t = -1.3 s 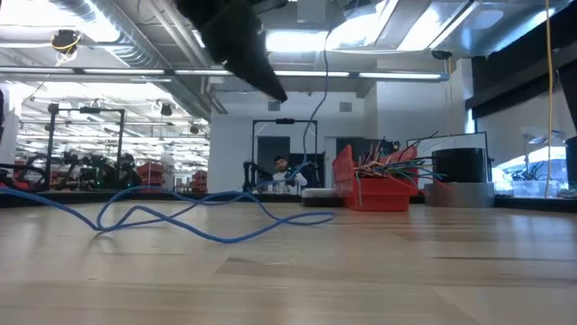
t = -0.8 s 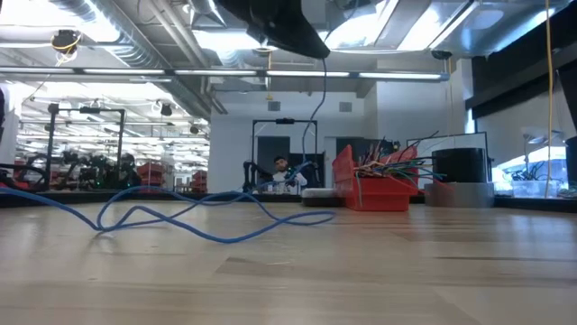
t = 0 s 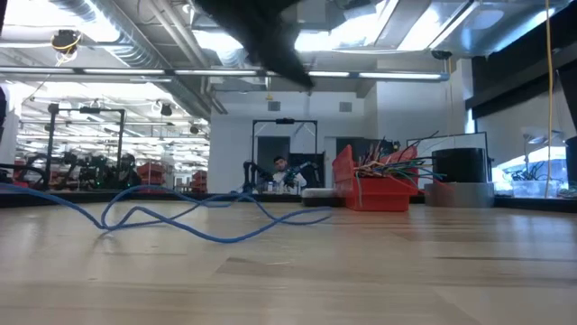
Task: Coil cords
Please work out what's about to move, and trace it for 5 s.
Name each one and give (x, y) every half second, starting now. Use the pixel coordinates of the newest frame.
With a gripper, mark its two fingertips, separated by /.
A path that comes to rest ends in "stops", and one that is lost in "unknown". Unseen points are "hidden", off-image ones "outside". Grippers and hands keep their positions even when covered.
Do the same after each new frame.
blue cord: (215, 204) (213, 204) (212, 204) (211, 204) (206, 198) (215, 203) (217, 200) (228, 197) (236, 194) (235, 196) (245, 179)
black spool: hidden hidden hidden (308, 86) (307, 90) (289, 69) hidden hidden hidden hidden hidden
robot's left gripper: (311, 83)/(311, 83) (264, 68)/(264, 69) (269, 48)/(269, 48) (300, 46)/(300, 46) (295, 33)/(295, 33) (314, 36)/(314, 36) (319, 42)/(319, 42) (332, 1)/(332, 1) (317, 21)/(317, 21) (305, 42)/(306, 42) (302, 49)/(302, 49)
robot's right gripper: outside outside (346, 54)/(346, 53) (310, 68)/(311, 68) (310, 75)/(310, 75) (293, 41)/(293, 41) outside outside outside outside outside

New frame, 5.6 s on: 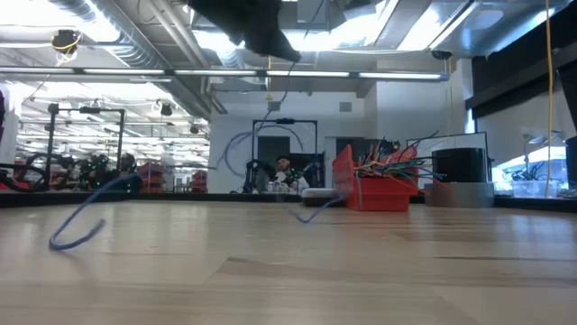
blue cord: (238, 164) (222, 162) (234, 172) (247, 182) (257, 175) (263, 189) (263, 190) (263, 181) (263, 175) (267, 178) (273, 185)
black spool: hidden (371, 6) (341, 52) (311, 98) (312, 101) (306, 90) (297, 71) (302, 30) (307, 9) (311, 8) (316, 17)
robot's left gripper: (295, 64)/(295, 64) (269, 53)/(269, 53) (297, 26)/(297, 26) (318, 56)/(319, 55) (310, 40)/(311, 40) (327, 37)/(328, 37) (333, 65)/(334, 65) (332, 62)/(333, 62) (334, 57)/(335, 57) (335, 56)/(335, 56) (339, 49)/(339, 49)
robot's right gripper: outside outside (343, 64)/(343, 64) (318, 81)/(318, 81) (318, 85)/(319, 85) (314, 75)/(314, 75) (306, 51)/(306, 51) (311, 6)/(311, 6) outside outside (341, 6)/(341, 7)

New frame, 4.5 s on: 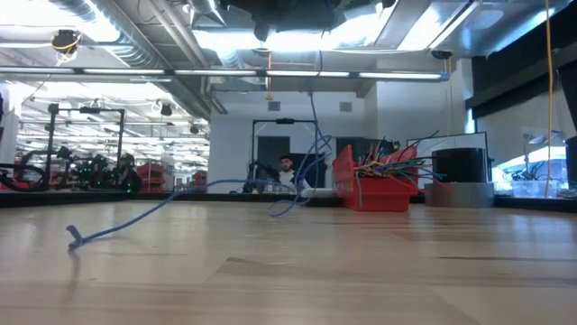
blue cord: (267, 178) (273, 185) (279, 192) (282, 195) (283, 195) (282, 194) (278, 192) (279, 190) (279, 190) (259, 187) (243, 175)
black spool: (311, 8) (316, 17) (321, 25) (323, 32) (322, 40) (319, 39) (318, 3) (326, 2) (326, 2) (326, 4) (325, 18)
robot's left gripper: (335, 56)/(335, 56) (339, 49)/(339, 49) (331, 67)/(333, 66) (311, 94)/(315, 94) (313, 89)/(316, 89) (312, 90)/(315, 91) (313, 84)/(316, 85) (342, 73)/(349, 69) (345, 95)/(351, 93) (325, 108)/(325, 108) (266, 64)/(266, 64)
robot's right gripper: outside (341, 6)/(341, 7) (333, 11)/(333, 11) (334, 21)/(335, 21) (335, 29)/(335, 29) (324, 39)/(324, 40) outside outside outside outside (341, 1)/(341, 1)

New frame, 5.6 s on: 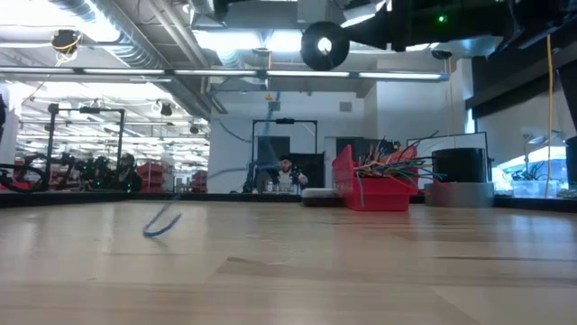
blue cord: (238, 155) (269, 166) (280, 166) (292, 166) (304, 168) (317, 176) (327, 182) (324, 181) (287, 158) (250, 130) (263, 156)
black spool: (325, 46) (325, 52) (319, 34) (313, 16) (309, 3) (310, 12) (311, 18) (312, 17) (330, 8) (342, 2) (342, 2)
robot's left gripper: outside (332, 6)/(332, 6) (352, 46)/(352, 46) (348, 74)/(348, 73) (321, 106)/(321, 105) (311, 117)/(311, 117) (308, 164)/(307, 170) (312, 185)/(310, 191) (263, 121)/(263, 121) (189, 83)/(190, 84) (191, 96)/(195, 96)
robot's right gripper: (338, 35)/(339, 35) (339, 40)/(340, 40) (335, 26)/(336, 26) outside outside outside (325, 7)/(325, 7) (325, 6)/(325, 7) outside outside outside

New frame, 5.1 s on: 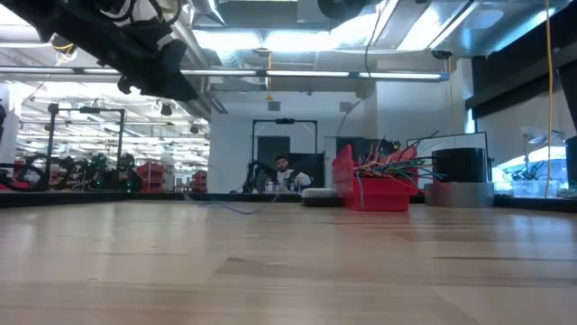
blue cord: (270, 168) (269, 175) (267, 177) (266, 180) (247, 179) (221, 175) (220, 172) (231, 188) (247, 188) (251, 180) (255, 173)
black spool: (342, 2) (326, 0) (326, 0) (325, 0) (320, 0) (312, 7) (303, 48) (288, 61) (288, 36) (293, 20) (297, 3)
robot's left gripper: (190, 97)/(197, 95) (255, 48)/(258, 40) (345, 69)/(351, 67) (363, 76)/(367, 76) (314, 113)/(314, 113) (255, 58)/(255, 58) (280, 22)/(280, 22) (310, 50)/(311, 49) (317, 64)/(318, 64) (320, 56)/(321, 56) (313, 71)/(314, 71)
robot's right gripper: outside outside outside outside outside outside (314, 32)/(314, 31) (299, 43)/(299, 43) (300, 22)/(301, 21) outside outside

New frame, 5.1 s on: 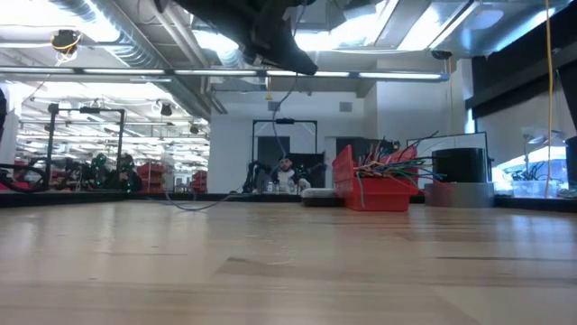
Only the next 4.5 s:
blue cord: (256, 172) (254, 172) (256, 170) (264, 170) (273, 170) (279, 170) (282, 171) (285, 172) (287, 172) (280, 173)
black spool: (298, 0) (299, 0) (299, 0) (297, 1) (294, 2) (296, 6) (299, 26) (298, 15) hidden hidden
robot's left gripper: (313, 71)/(314, 71) (302, 56)/(305, 54) (288, 53)/(291, 50) (298, 46)/(298, 46) (325, 35)/(325, 35) (327, 23)/(327, 23) (327, 19)/(327, 19) (330, 45)/(330, 45) (327, 47)/(328, 47) (325, 54)/(326, 54)
robot's right gripper: outside outside outside outside outside outside (312, 15)/(313, 15) outside outside outside

